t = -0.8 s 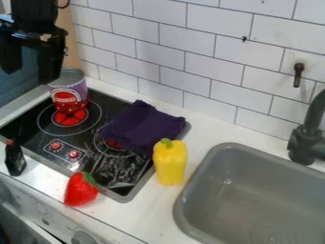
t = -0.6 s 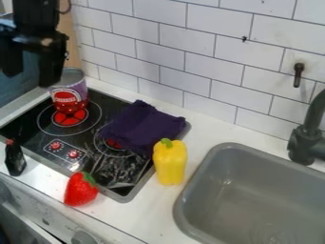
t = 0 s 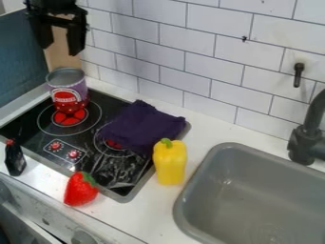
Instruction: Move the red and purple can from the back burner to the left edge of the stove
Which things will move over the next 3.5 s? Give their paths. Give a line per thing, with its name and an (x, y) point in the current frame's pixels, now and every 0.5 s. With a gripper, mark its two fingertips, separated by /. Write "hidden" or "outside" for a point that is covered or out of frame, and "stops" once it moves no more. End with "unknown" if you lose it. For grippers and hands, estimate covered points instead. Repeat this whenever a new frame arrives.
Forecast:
red and purple can: (68, 90) (68, 90) (68, 90) (63, 92) (38, 99) (27, 113) (20, 122) (20, 122)
black robot gripper: (46, 48)/(74, 55) (61, 52)/(85, 58) (66, 65)/(89, 71) (65, 74)/(87, 80) (42, 95)/(64, 102) (29, 108)/(53, 116) (29, 106)/(54, 114) (48, 81)/(75, 89)

